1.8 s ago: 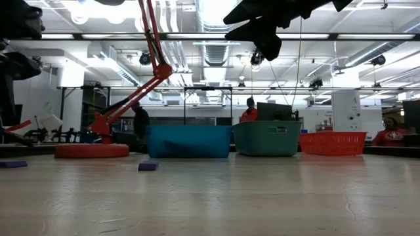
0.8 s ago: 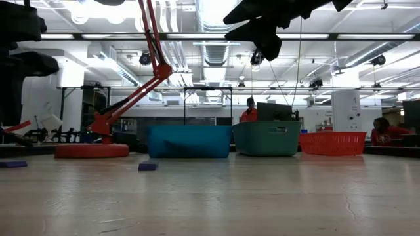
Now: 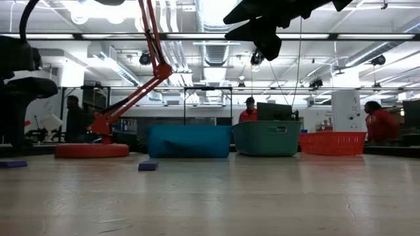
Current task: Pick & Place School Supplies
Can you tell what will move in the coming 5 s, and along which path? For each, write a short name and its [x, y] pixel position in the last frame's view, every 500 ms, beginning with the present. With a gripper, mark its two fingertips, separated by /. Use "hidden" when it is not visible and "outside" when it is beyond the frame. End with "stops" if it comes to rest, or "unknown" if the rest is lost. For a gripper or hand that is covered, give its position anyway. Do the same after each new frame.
purple eraser: [12, 164] [12, 164] [14, 164] [16, 164] [27, 140] [34, 125] hidden hidden hidden hidden hidden
robot's left gripper: [19, 144]/outside [25, 156]/outside [21, 169]/outside [9, 172]/outside [19, 155]/[6, 156] [82, 83]/[75, 80] outside [177, 17]/[179, 4] [197, 22]/[197, 9] [195, 6]/outside outside
robot's right gripper: [224, 22]/[225, 37] [224, 23]/[225, 37] [224, 23]/[225, 37] [224, 23]/[225, 37] [224, 23]/[225, 37] [224, 23]/[226, 37] [224, 23]/[226, 37] [224, 23]/[225, 37] [224, 23]/[225, 37] [224, 23]/[225, 36] [231, 22]/[223, 20]

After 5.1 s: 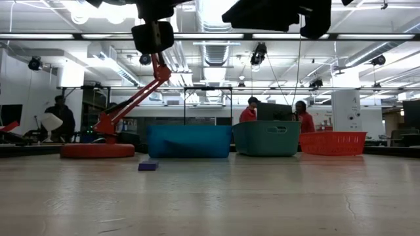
purple eraser: hidden hidden hidden hidden hidden hidden hidden [261, 31] [283, 51] [322, 83] [330, 113]
robot's left gripper: outside [193, 1]/outside outside outside outside [192, 15]/outside [189, 22]/outside [185, 10]/outside [199, 23]/outside [203, 30]/outside [204, 31]/outside
robot's right gripper: [231, 23]/[223, 19] outside outside outside outside outside [198, 1]/[197, 0] [244, 17]/[244, 17] [303, 38]/[303, 38] [331, 76]/[332, 76] [326, 105]/[327, 105]

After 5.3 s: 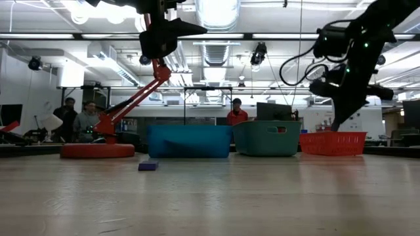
robot's left gripper: [204, 31]/outside [204, 31]/outside [204, 31]/outside [202, 36]/outside [168, 44]/[183, 8] [141, 83]/[168, 49] [122, 113]/[153, 84] [112, 121]/[151, 94] [118, 132]/[155, 110] [128, 147]/[166, 125] [134, 157]/[171, 137]
robot's right gripper: [337, 123]/[338, 123] [337, 132]/[339, 132] [333, 131]/[343, 130] [330, 130]/[340, 129] stops

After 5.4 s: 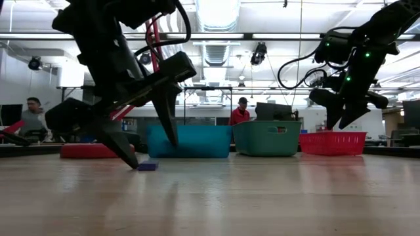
purple eraser: [148, 166] [148, 166] [148, 166] [148, 166] [138, 166] [132, 167] [165, 131] [244, 47] [282, 2] hidden [272, 44]
robot's left gripper: [134, 164]/[174, 146] [125, 164]/[165, 148] [121, 143]/[160, 136] [124, 163]/[165, 158] [122, 168]/[146, 167] [126, 166]/[139, 165] [142, 147]/[155, 145] [248, 31]/[257, 24] outside [278, 6]/[284, 2] [260, 53]/[265, 52]

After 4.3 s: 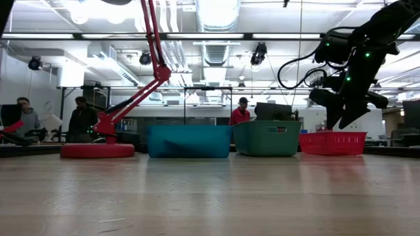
purple eraser: hidden [273, 42] [271, 48] [269, 52] [270, 52] [270, 52] [269, 53] [268, 54] [268, 54] [266, 54] [262, 58]
robot's left gripper: outside [264, 43]/[270, 41] [259, 54]/[264, 53] [259, 54]/[264, 54] [262, 53]/[267, 53] [261, 54]/[266, 54] [261, 55]/[265, 54] [259, 57]/[263, 57] [258, 57]/[263, 57] [257, 58]/[265, 57] [245, 61]/[254, 63]
robot's right gripper: [328, 129]/[339, 129] [328, 128]/[339, 129] [317, 126]/[327, 129] [298, 55]/[299, 69] [290, 46]/[291, 62] [273, 47]/[275, 63] [264, 46]/[266, 62] [265, 52]/[266, 56] stops

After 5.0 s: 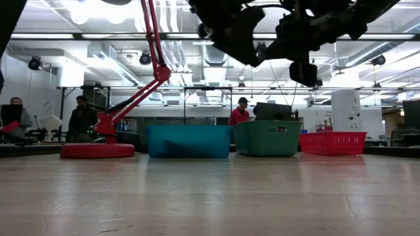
purple eraser: [262, 58] [285, 79] [315, 103] [325, 123] hidden hidden hidden hidden hidden hidden hidden
robot's left gripper: [245, 61]/[254, 63] [245, 26]/[256, 21] outside outside outside outside outside outside [162, 32]/[162, 22] [138, 57]/[136, 49] [132, 61]/[130, 56]
robot's right gripper: [264, 55]/[264, 56] [290, 71]/[291, 72] [319, 94]/[320, 94] [326, 122]/[327, 123] [324, 131]/[331, 133] [304, 107]/[311, 111] outside outside outside outside outside/[325, 4]

